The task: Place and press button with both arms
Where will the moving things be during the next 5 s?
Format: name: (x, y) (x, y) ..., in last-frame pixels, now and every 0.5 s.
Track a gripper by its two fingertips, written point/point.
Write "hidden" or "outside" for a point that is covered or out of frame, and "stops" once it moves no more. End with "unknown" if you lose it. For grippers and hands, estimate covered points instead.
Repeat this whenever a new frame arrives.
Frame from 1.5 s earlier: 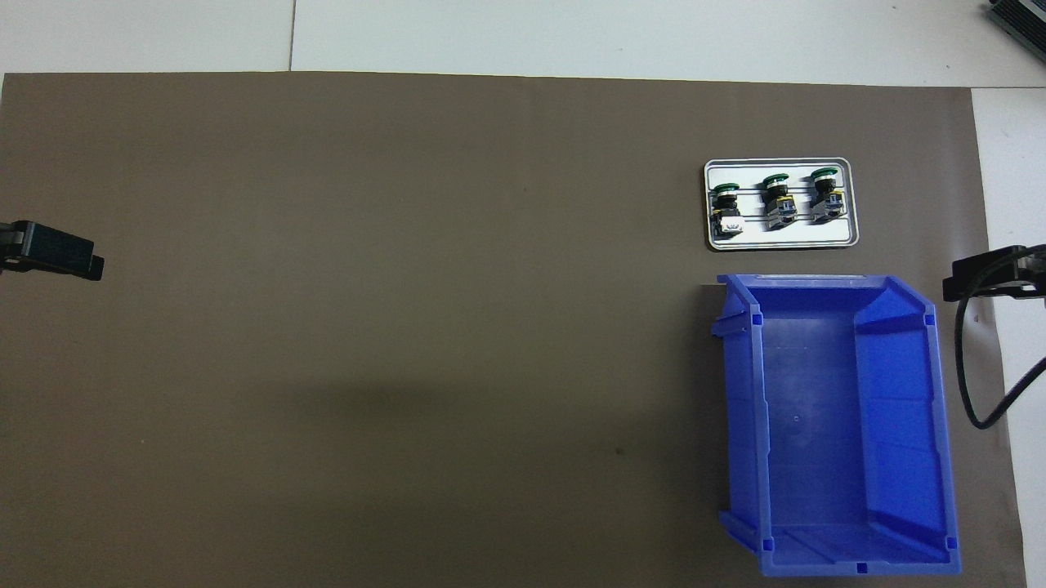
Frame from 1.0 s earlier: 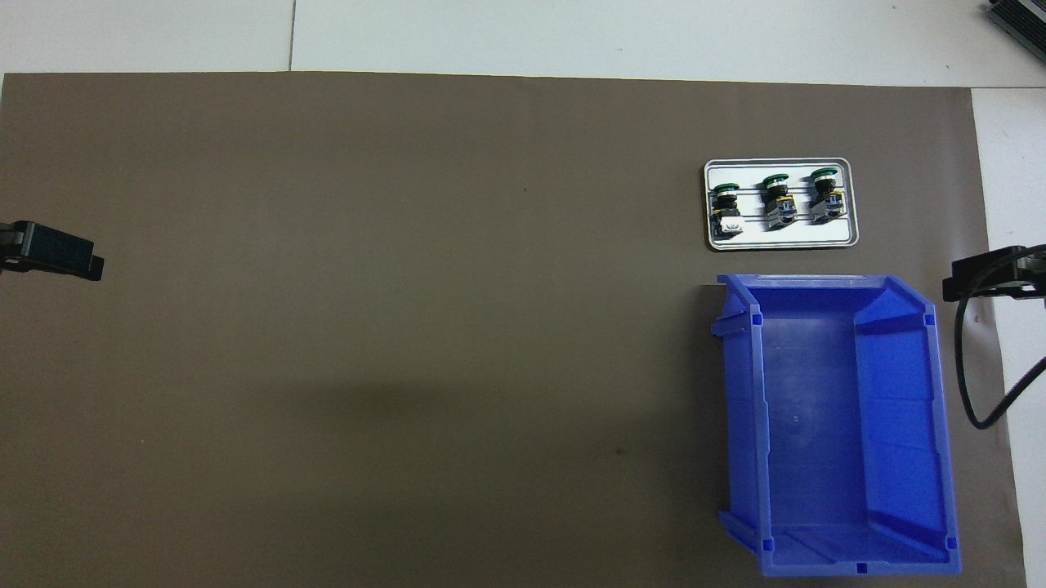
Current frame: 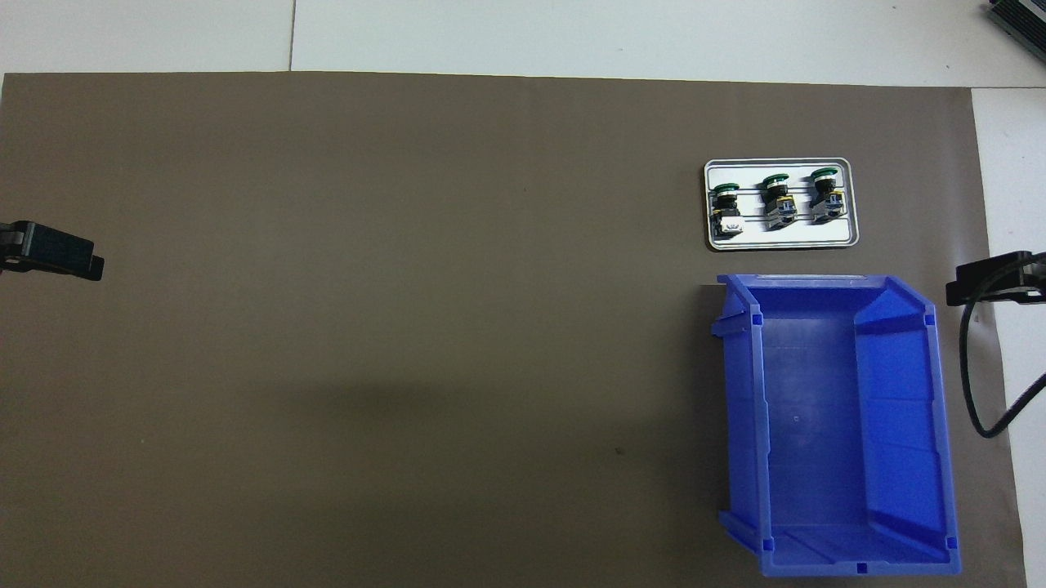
green push button: (778, 201) (778, 201) (778, 201) (778, 201) (778, 200) (778, 198) hidden hidden hidden (471, 299) (476, 310)
robot's right gripper: (1043, 298)/(949, 291) (978, 236)/(896, 229) (871, 178)/(806, 173) (811, 189)/(756, 186) (807, 204)/(756, 205) (784, 203)/(765, 203) (782, 166)/(763, 158) (691, 161)/(680, 141) (544, 228)/(539, 205) (466, 306)/(464, 285) (476, 329)/(474, 309)

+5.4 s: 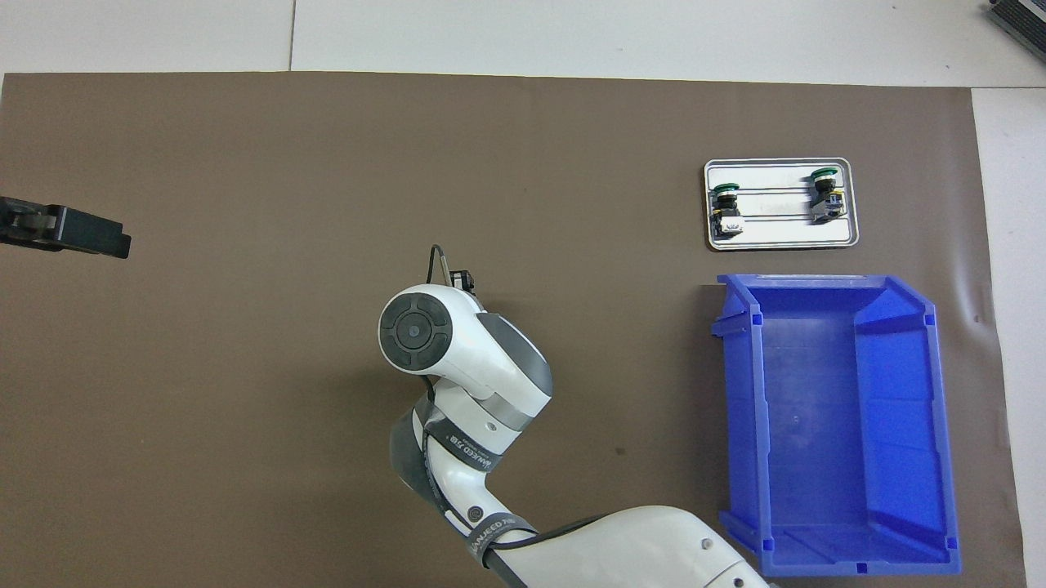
green push button: hidden hidden (476, 327) (476, 327) (476, 327) (476, 327) hidden hidden hidden hidden (376, 278)
robot's left gripper: (117, 245)/(22, 235) (131, 246)/(44, 216) (221, 252)/(158, 200) (377, 282)/(344, 222) (455, 317)/(432, 258) (487, 335)/(469, 279) (508, 346)/(492, 292) (507, 342)/(495, 305) (498, 330)/(492, 307) (490, 311)/(481, 287) (425, 294)/(413, 273)
robot's right gripper: (475, 339)/(472, 302) (502, 308)/(483, 248) (657, 231)/(616, 169) (861, 209)/(797, 160) (1006, 235)/(920, 213) (1000, 260)/(912, 242) (1010, 279)/(920, 265) (1012, 279)/(922, 266) (1036, 278)/(942, 263) stops

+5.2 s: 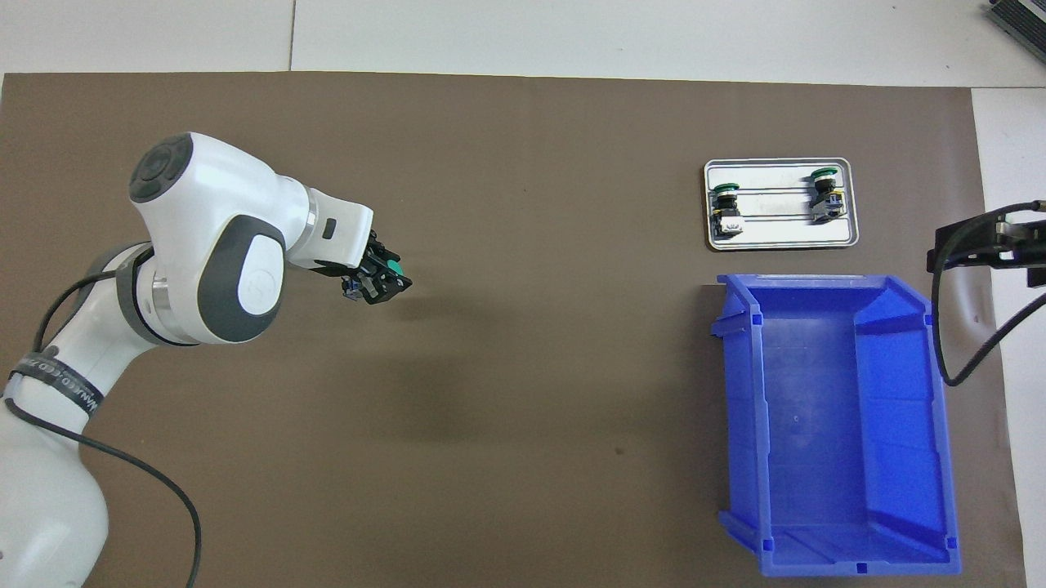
green push button: (376, 278) (379, 279) (382, 281) (389, 299) (388, 317) (385, 326) stops
robot's left gripper: (400, 279)/(390, 259) (378, 266)/(368, 247) (393, 279)/(382, 260) (399, 301)/(388, 280) (399, 318)/(389, 297) (395, 326)/(377, 289) (374, 322)/(358, 285) (340, 300)/(319, 268) (337, 297)/(314, 268) (328, 300)/(299, 269) (333, 296)/(291, 270)

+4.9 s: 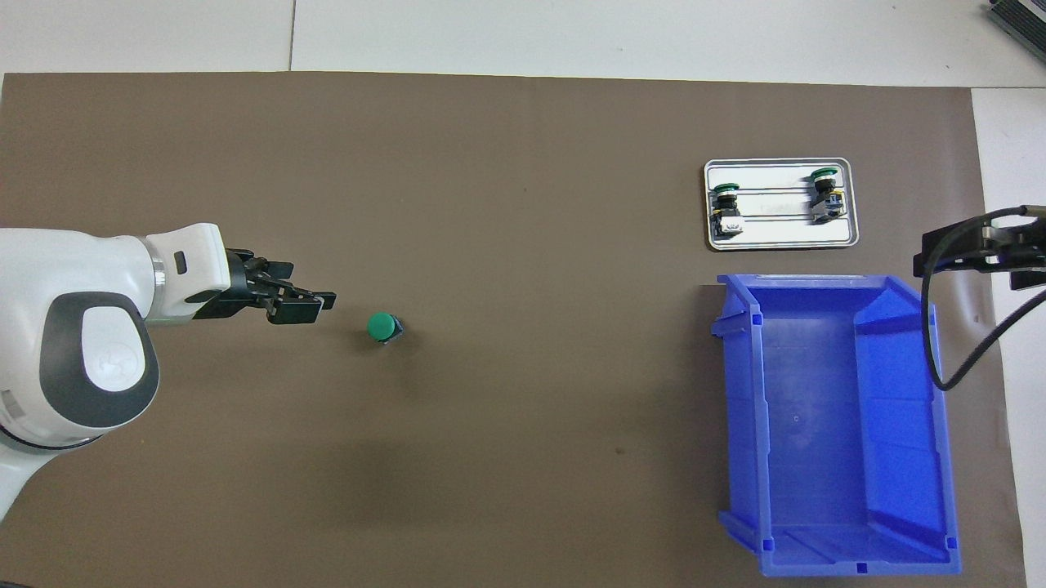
robot's left gripper: (328, 297)/(289, 269) (356, 306)/(327, 290) (357, 313)/(356, 312) (379, 322)/(378, 322) (380, 323)/(379, 323) (345, 323)/(344, 323) (225, 294)/(215, 291) (120, 272)/(46, 258) (80, 242)/outside (99, 268)/(9, 256) (116, 286)/(25, 272)
robot's right gripper: (1012, 279)/(921, 267) (1012, 279)/(921, 267) (1012, 279)/(921, 267) (1012, 279)/(921, 267) (1012, 279)/(921, 267) (1002, 275)/(911, 264) (989, 258)/(899, 250) (785, 261)/(699, 263) (550, 278)/(475, 280) (440, 301)/(372, 310) (421, 310)/(360, 327)

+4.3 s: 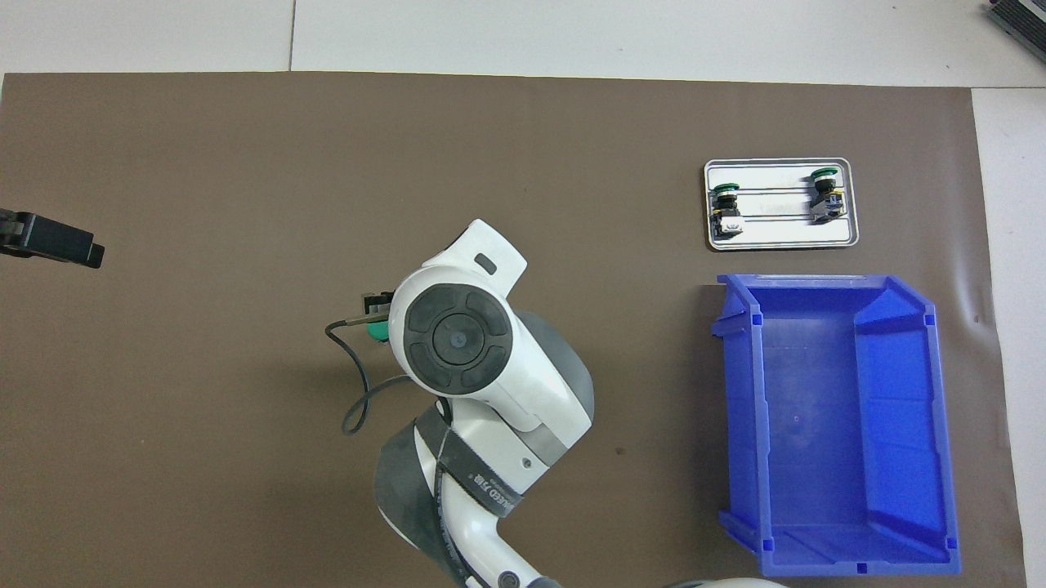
green push button: (384, 328) hidden hidden hidden hidden hidden hidden (696, 173) (809, 233) (834, 292) (826, 322)
robot's left gripper: (88, 253)/outside (115, 285)/(25, 271) (115, 286)/(24, 272) (111, 280)/(20, 266) (90, 275)/outside (88, 270)/outside (88, 273)/outside stops
robot's right gripper: (469, 292)/(398, 298) (427, 303)/(366, 318) (415, 310)/(355, 328) (413, 314)/(356, 337) (410, 319)/(369, 337) (398, 317)/(374, 328) (449, 256)/(419, 262) (664, 180)/(632, 184) (829, 244)/(798, 251) (833, 299)/(807, 305) (826, 325)/(802, 331)

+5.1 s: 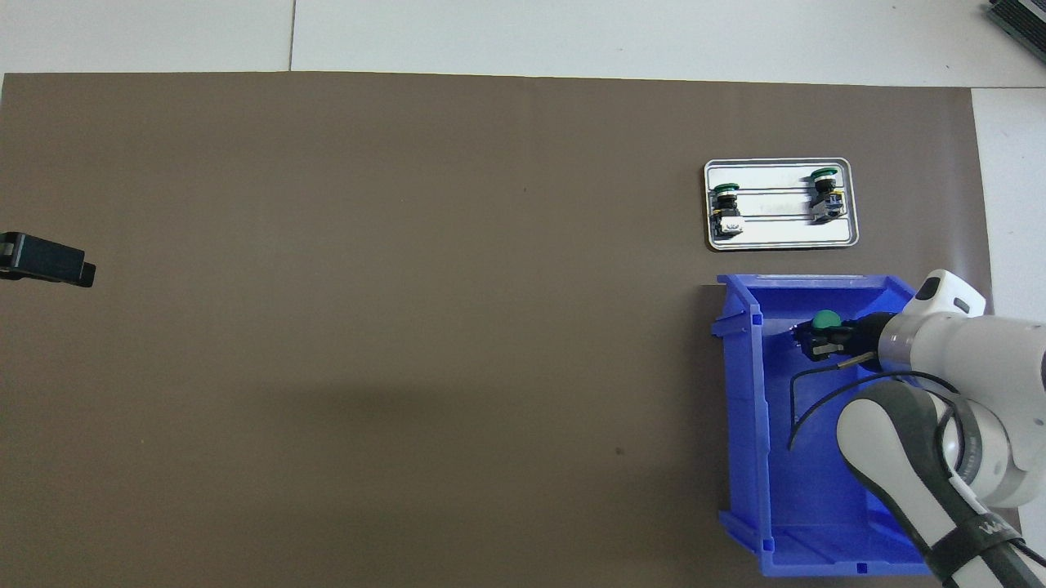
robot's right gripper: (823, 328)/(800, 334) (816, 331)/(793, 336) (833, 328)/(783, 340) (832, 316)/(776, 325) (872, 282)/(806, 282) (976, 281)/(894, 270) (1013, 292)/(924, 278) (1026, 291)/(935, 280) outside/(951, 282) stops

